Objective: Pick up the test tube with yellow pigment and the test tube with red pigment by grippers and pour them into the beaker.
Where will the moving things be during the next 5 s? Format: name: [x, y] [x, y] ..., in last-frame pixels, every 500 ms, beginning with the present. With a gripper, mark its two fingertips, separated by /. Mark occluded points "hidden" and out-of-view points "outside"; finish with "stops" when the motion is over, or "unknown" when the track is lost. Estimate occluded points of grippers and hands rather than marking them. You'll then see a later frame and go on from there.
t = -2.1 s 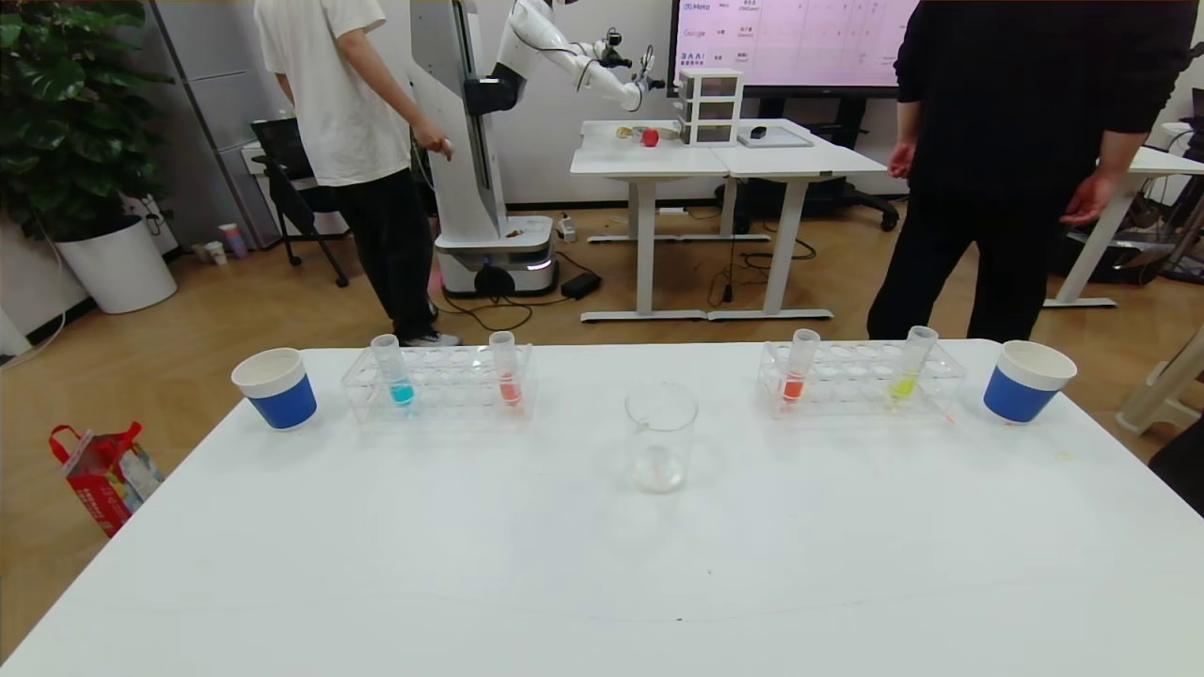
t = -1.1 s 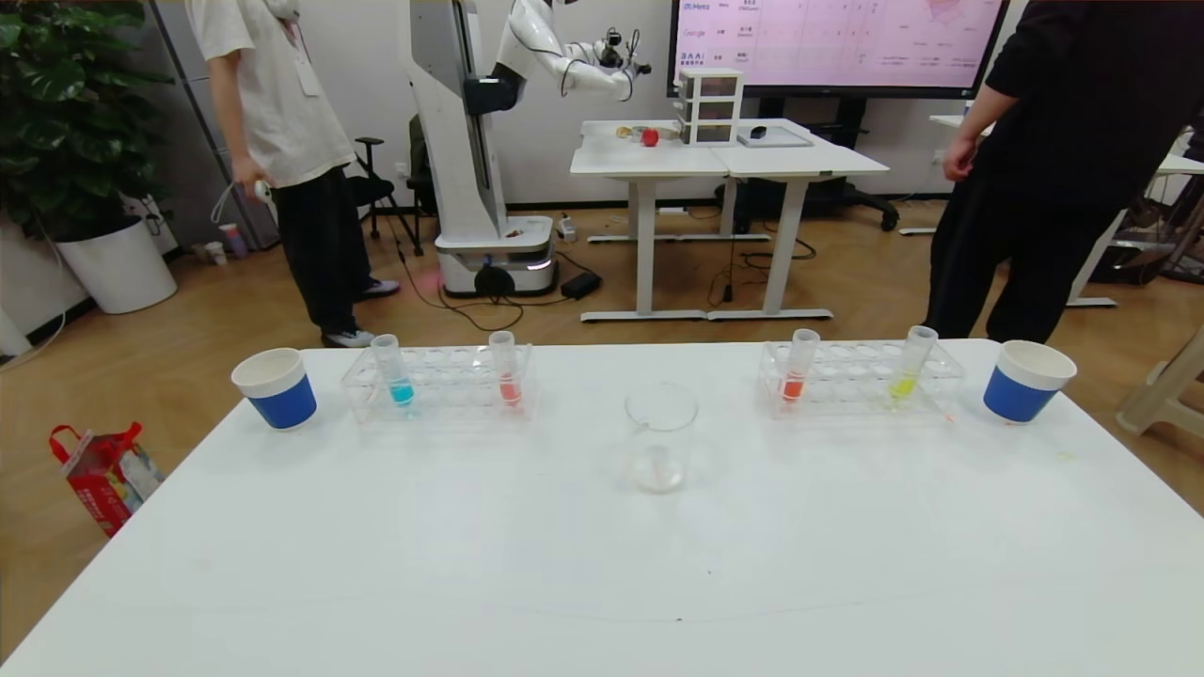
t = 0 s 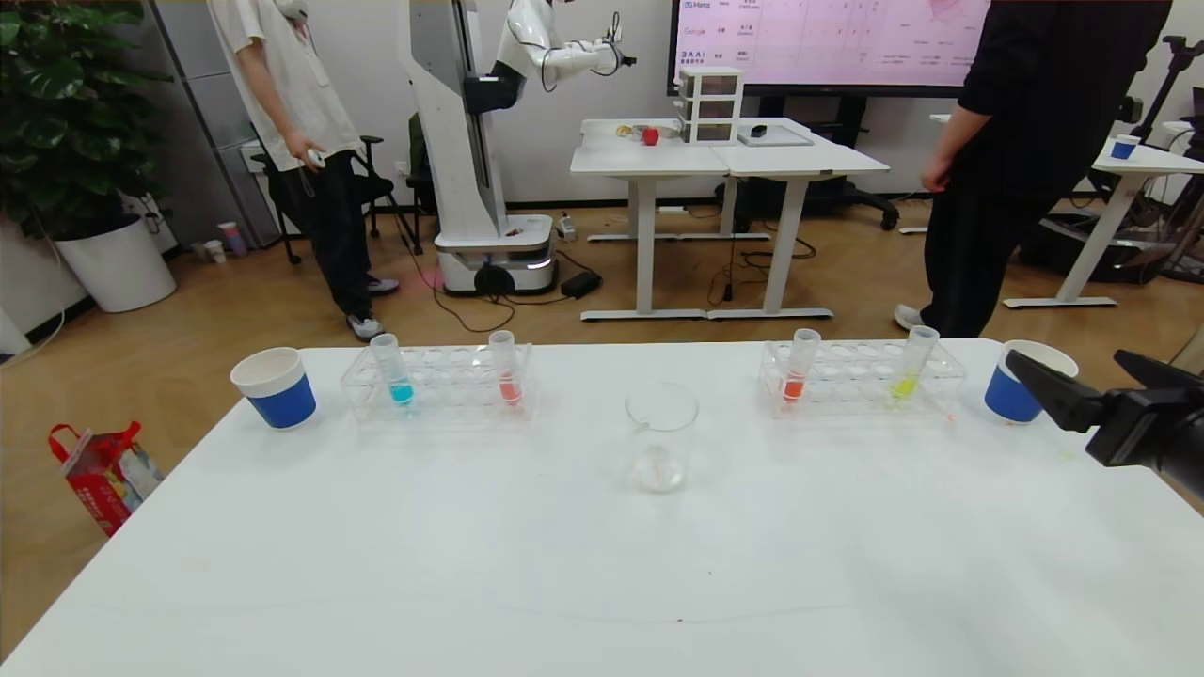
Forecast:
test tube with yellow pigment: [910, 367] [910, 367] [910, 367] [910, 367] [912, 366] [902, 348] [876, 313] [850, 278] [745, 273] [701, 299] [690, 325]
robot's right gripper: [1027, 345]/[1129, 350] [962, 340]/[1045, 344] [903, 336]/[970, 335] [886, 330]/[950, 329] [909, 329]/[921, 329] [909, 319]/[926, 319] [912, 272]/[930, 270] [863, 241]/[880, 237] [729, 243]/[745, 229] [675, 292]/[686, 270] [663, 324]/[671, 300]

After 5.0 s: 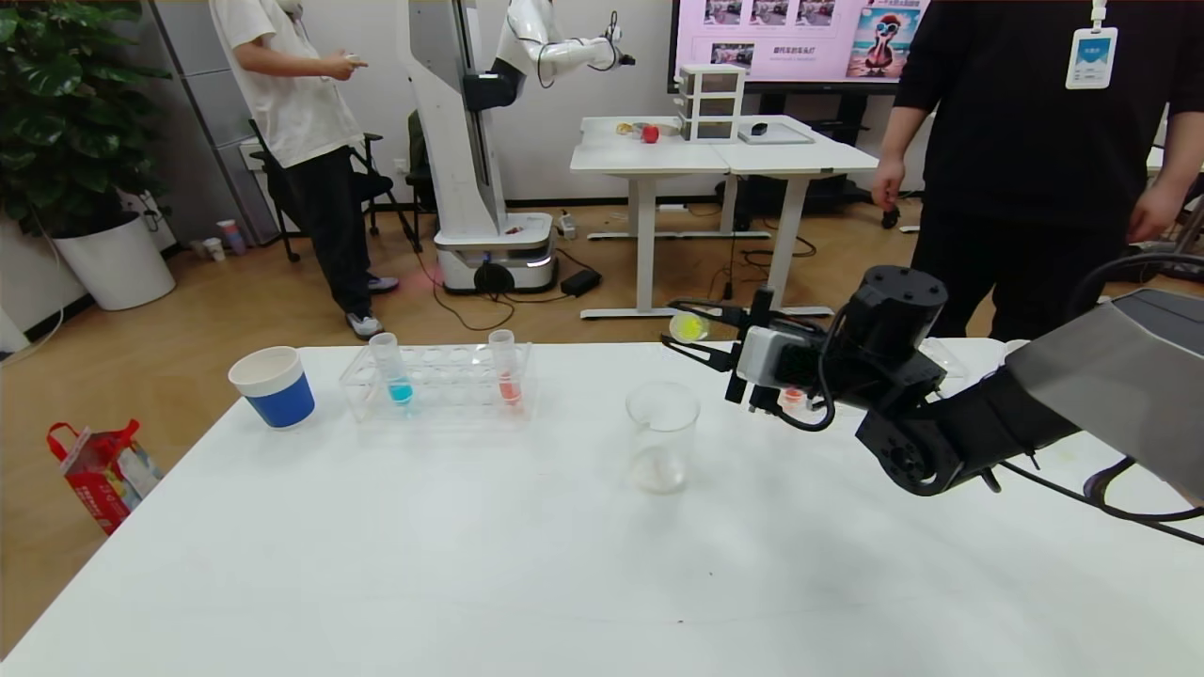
test tube with yellow pigment: [690, 325] [686, 335] [682, 329] [680, 332] [677, 329] [677, 329] [679, 325] [703, 294] [728, 263] [757, 266] [811, 276]
robot's right gripper: [663, 324]/[671, 300] [659, 347]/[664, 324] [656, 331]/[661, 309] [654, 337]/[657, 317] [651, 337]/[654, 318] [651, 340]/[653, 323] [652, 340]/[653, 325] [647, 350]/[649, 333] [683, 253]/[697, 230] [741, 232]/[761, 225] [785, 233]/[805, 230]

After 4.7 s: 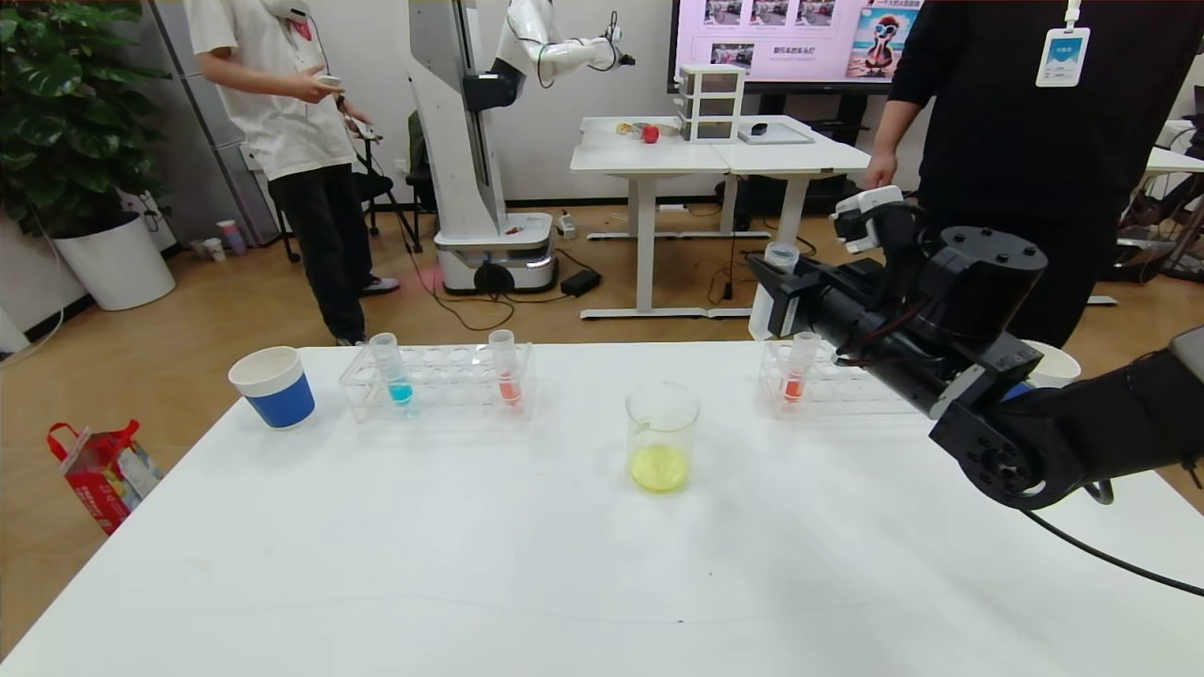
test tube with yellow pigment: [771, 292] [852, 266] [1013, 275] [1089, 299] [1063, 332] [1039, 369] [1020, 370] stops
robot's right gripper: [756, 250]/[776, 245] [835, 219]/[856, 217] [1004, 232]/[1027, 233] [1079, 256]/[1103, 259] [1059, 293]/[1083, 296] [1040, 324]/[1077, 330] [1005, 305]/[1088, 315] [904, 246]/[984, 246] [953, 189]/[1050, 188] outside outside

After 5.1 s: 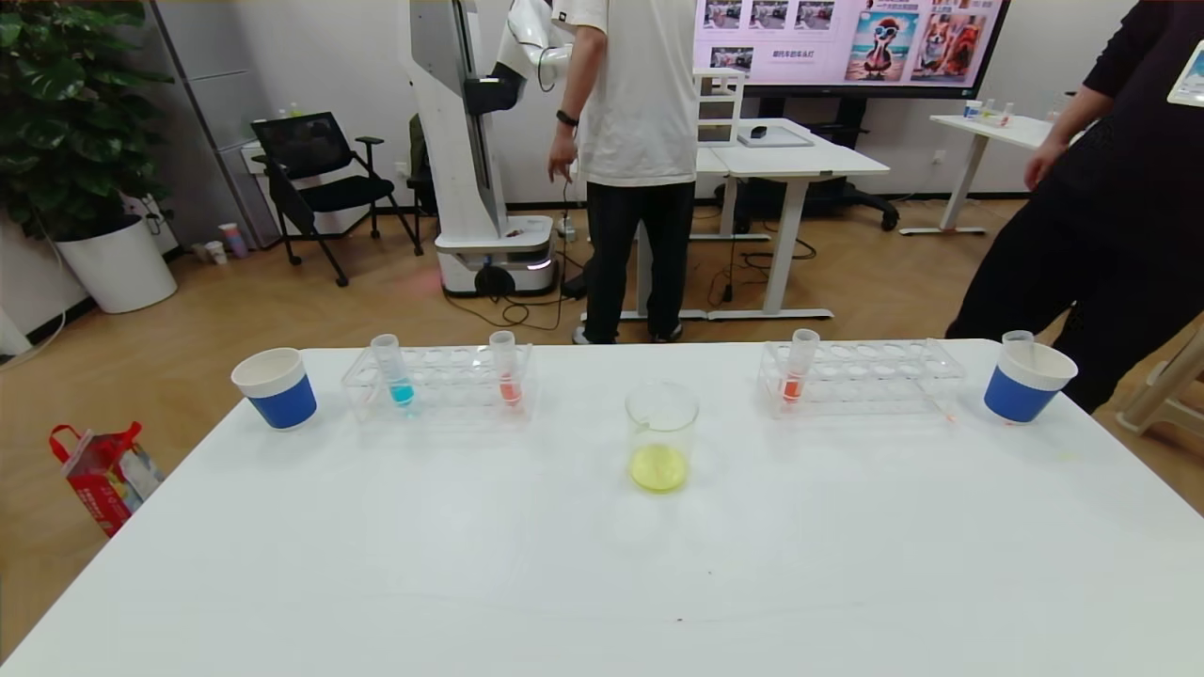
robot's left gripper: outside outside outside outside outside/[108, 537] [213, 364]/[334, 369] [397, 365]/[494, 367] [457, 373]/[540, 374] [473, 345]/[548, 344] [477, 346]/[550, 344] [486, 344]/[539, 341]

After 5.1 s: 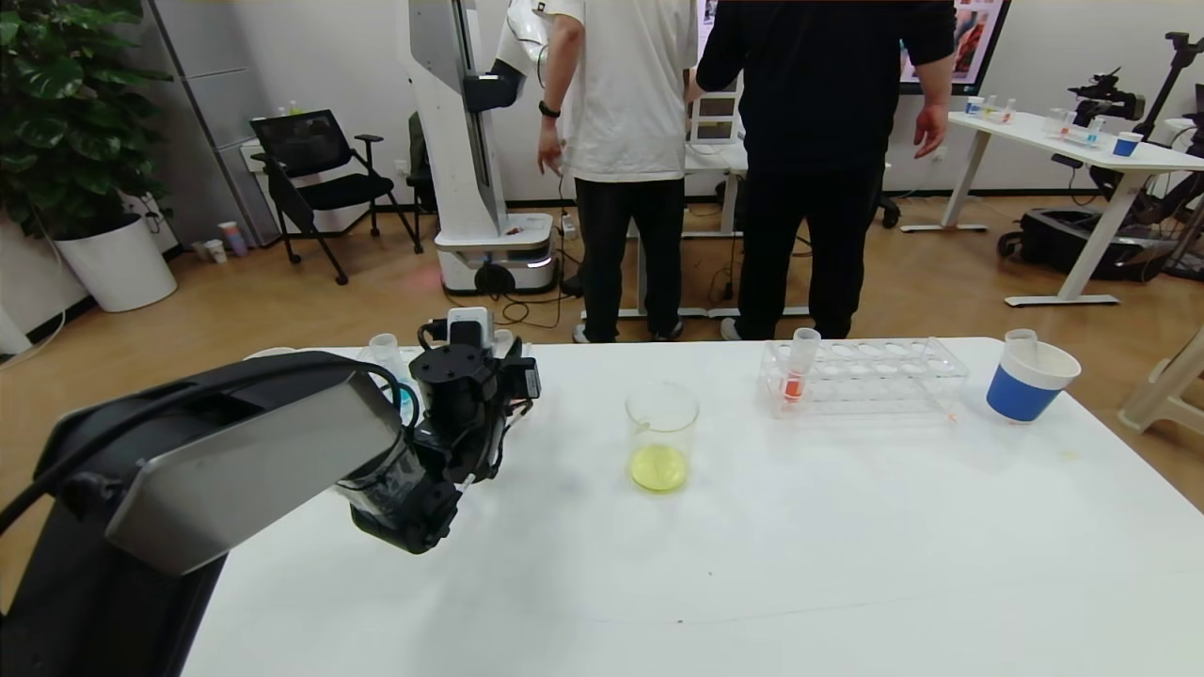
test tube with red pigment: [506, 370] [508, 363] [514, 327] [548, 296] [600, 301] [624, 315] [636, 329] [640, 328] [641, 329] [633, 329] [630, 327]
robot's left gripper: [503, 344]/[522, 343] [504, 339]/[525, 339] [504, 293]/[525, 293] [548, 260]/[569, 265] [619, 280]/[634, 299] [650, 292]/[659, 317] [666, 315]/[670, 340] [671, 315]/[674, 339] [676, 324]/[677, 346] [668, 331]/[668, 351] [665, 329]/[662, 346]

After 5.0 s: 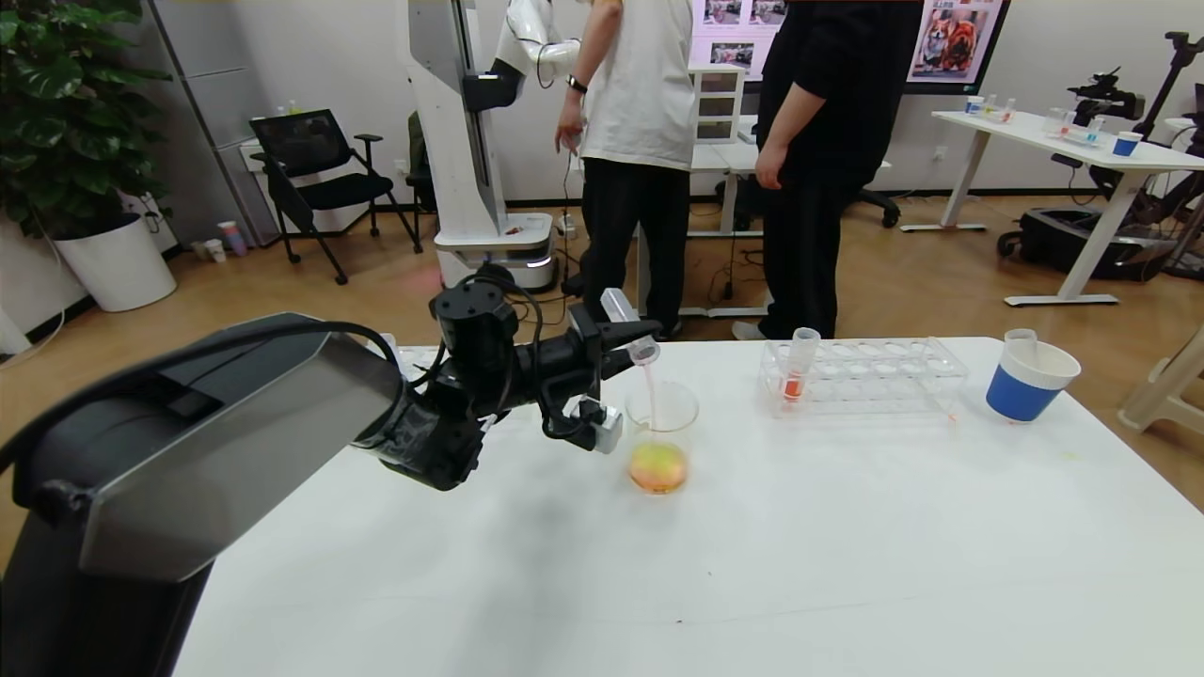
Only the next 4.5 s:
test tube with red pigment: [630, 327] [630, 325] [628, 318] [574, 308] [519, 299] [434, 288] [257, 281] [215, 309] [246, 344] [265, 370]
robot's left gripper: [665, 329]/[662, 346] [666, 332]/[663, 348] [661, 307]/[664, 329] [582, 262]/[604, 273] [540, 281]/[563, 279] [439, 257]/[463, 255] [226, 252]/[251, 247] [205, 285]/[230, 280] [239, 323]/[261, 319] [235, 344]/[288, 333]

